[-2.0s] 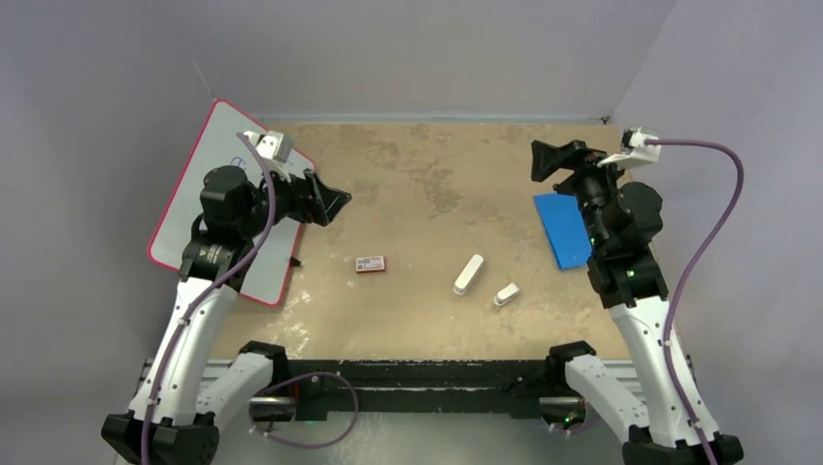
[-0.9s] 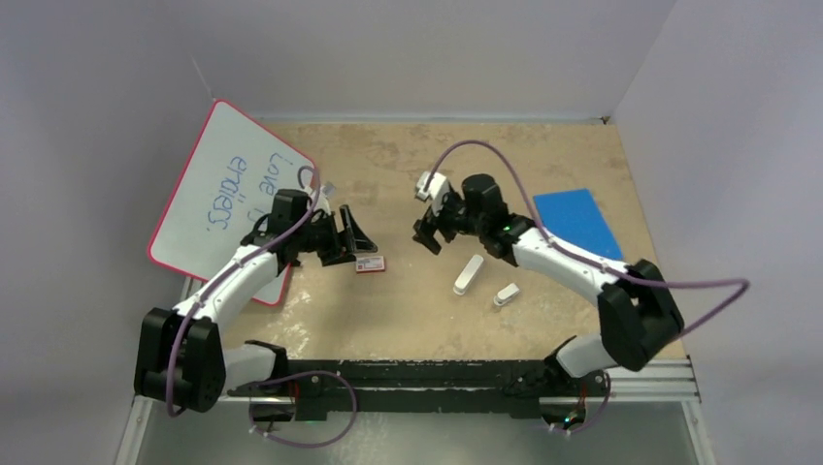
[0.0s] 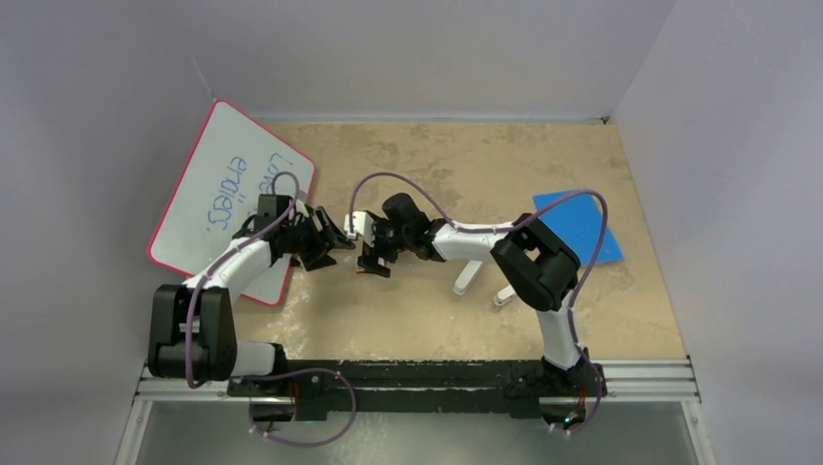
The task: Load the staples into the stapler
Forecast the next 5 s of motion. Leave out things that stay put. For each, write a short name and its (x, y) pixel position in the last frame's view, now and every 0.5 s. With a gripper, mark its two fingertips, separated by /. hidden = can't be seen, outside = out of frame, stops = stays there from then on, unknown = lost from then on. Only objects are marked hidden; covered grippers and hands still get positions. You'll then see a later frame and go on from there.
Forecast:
robot's left gripper: (337, 260)/(353, 245) (342, 265)/(353, 255) (357, 268)/(363, 262) (361, 271)/(367, 265) (356, 274)/(363, 267) (361, 275)/(365, 270) (358, 269)/(363, 264) (355, 274)/(362, 268) (359, 274)/(363, 270) stops
robot's right gripper: (364, 270)/(367, 240) (367, 269)/(366, 254) (373, 282)/(371, 269) (369, 282)/(367, 268) stops

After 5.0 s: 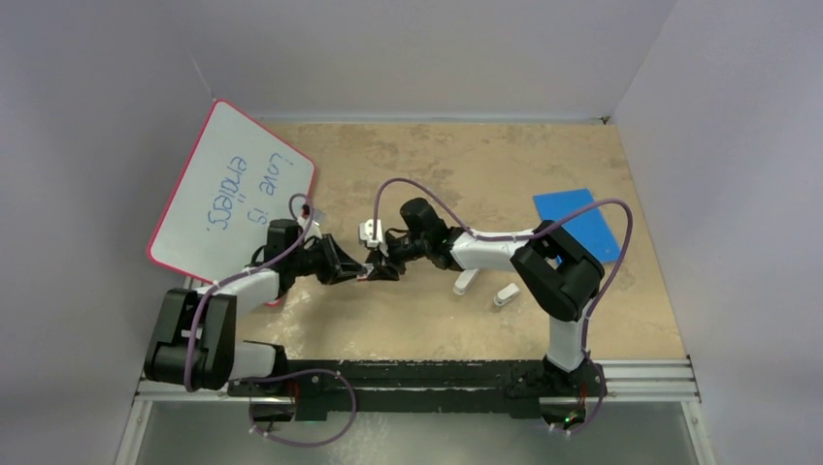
red and white staple box sleeve: (372, 271) (371, 278) (370, 280) (369, 279) (369, 279) (363, 279) (355, 280) stops
robot's left gripper: (364, 271)/(366, 269) (362, 278)/(366, 274) (356, 283)/(363, 277) (356, 282)/(361, 277) (357, 276)/(359, 275) (353, 277)/(353, 276) (342, 277)/(343, 276) (330, 281)/(339, 274) (327, 260)/(343, 250) (326, 258)/(351, 248) (331, 258)/(355, 249)
robot's right gripper: (365, 278)/(364, 265) (370, 285)/(369, 258) (389, 286)/(389, 262) (386, 283)/(385, 265) (386, 282)/(384, 271) (387, 281)/(385, 270) (392, 279)/(391, 268) (396, 281)/(397, 255) (395, 209)/(415, 188) (405, 216)/(429, 207) (424, 203)/(459, 206)

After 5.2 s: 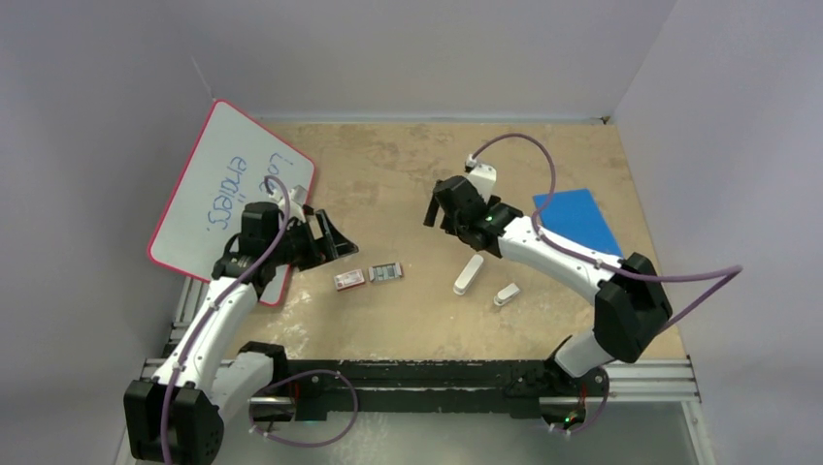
long white stapler: (469, 274) (469, 274) (452, 269) (432, 264) (421, 261) (421, 263) (419, 264) (413, 264) stops
robot's left gripper: (334, 256)/(357, 247) (343, 257)/(362, 250) (359, 266)/(374, 261) (381, 281)/(393, 276) (399, 285)/(410, 282) (403, 280)/(415, 276) (399, 280)/(407, 278) (403, 285)/(410, 283) (406, 289)/(413, 286) (407, 290)/(412, 288) (395, 291)/(404, 288)
robot's right gripper: (435, 214)/(470, 223) (452, 258)/(477, 270) (452, 273)/(464, 279) (432, 267)/(442, 269) (415, 264)/(424, 265) (410, 259)/(434, 257) (414, 276)/(431, 272) (416, 275)/(426, 274) (409, 279)/(419, 279) stops

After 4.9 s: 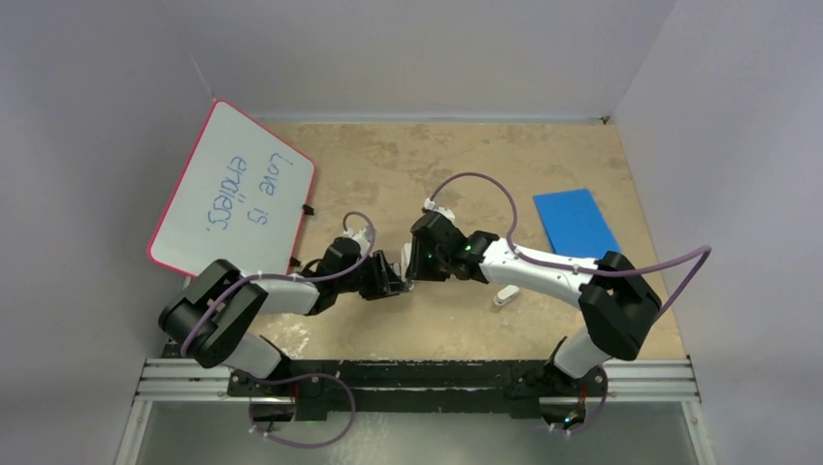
long white stapler: (408, 266) (407, 267) (407, 264) (409, 263) (417, 261) (417, 263) (425, 262) (428, 262) stops
robot's left gripper: (400, 290)/(407, 287) (396, 291)/(401, 290) (404, 289)/(408, 288) (405, 288)/(408, 287) (399, 283)/(406, 281) (408, 266)/(416, 264) (408, 269)/(418, 269) (416, 269)/(423, 269) (423, 272)/(426, 273) stops
robot's right gripper: (408, 275)/(418, 275) (408, 275)/(418, 276) (407, 275)/(417, 276) (412, 273)/(421, 273) (419, 267)/(429, 268) (420, 271)/(430, 272) (428, 269)/(438, 270) (429, 267)/(439, 269) (431, 268)/(441, 269) (436, 265)/(445, 267) (446, 236)/(455, 238)

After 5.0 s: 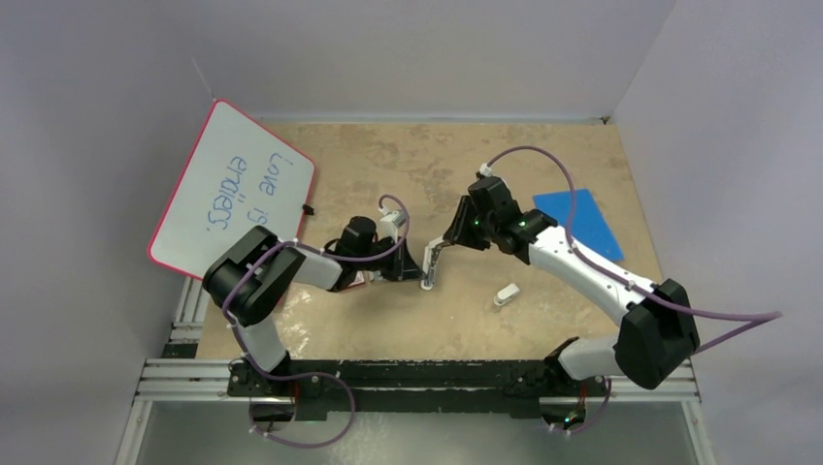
long white stapler: (432, 261) (431, 263) (433, 266) (437, 269) (438, 266) (439, 262) (441, 259) (440, 255) (441, 253) stops
robot's left gripper: (425, 276)/(426, 276) (423, 283)/(424, 283) (426, 283)/(427, 283) (431, 276)/(432, 276) (432, 274)/(433, 273) (433, 274)/(434, 273) (436, 262)/(437, 262) stops
robot's right gripper: (447, 236)/(456, 239) (442, 231)/(452, 234) (434, 224)/(453, 229) (434, 247)/(457, 253) (430, 275)/(447, 278) (433, 279)/(442, 282) (448, 249)/(457, 252) (449, 221)/(459, 224) (445, 213)/(457, 217) (439, 226)/(455, 231) (433, 228)/(452, 233)

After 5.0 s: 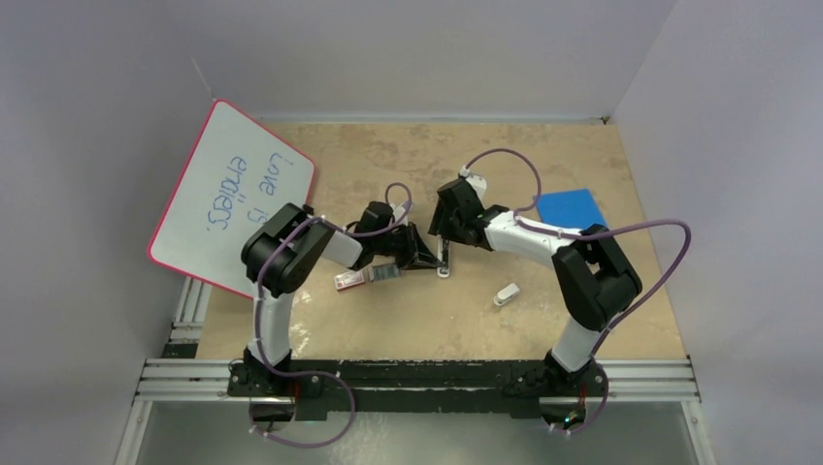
small white stapler: (507, 294) (507, 294) (507, 294) (507, 294) (507, 294) (504, 292) (486, 280) (475, 273) hidden hidden (468, 272)
robot's left gripper: (438, 263)/(439, 263) (436, 253)/(439, 250) (432, 249)/(437, 246) (419, 233)/(429, 231) (394, 251)/(410, 252) (391, 251)/(412, 251) (396, 255)/(415, 256) (406, 267)/(422, 264) (408, 266)/(424, 264) (415, 271)/(430, 269) (418, 274)/(436, 272)
robot's right gripper: (433, 229)/(452, 234) (437, 228)/(456, 233) (440, 216)/(459, 221) (468, 231)/(491, 242) (496, 276)/(520, 293) (498, 285)/(509, 293) (479, 274)/(486, 277) (466, 268)/(474, 271) (463, 275)/(477, 278) (465, 274)/(478, 277) (464, 272)/(471, 274)

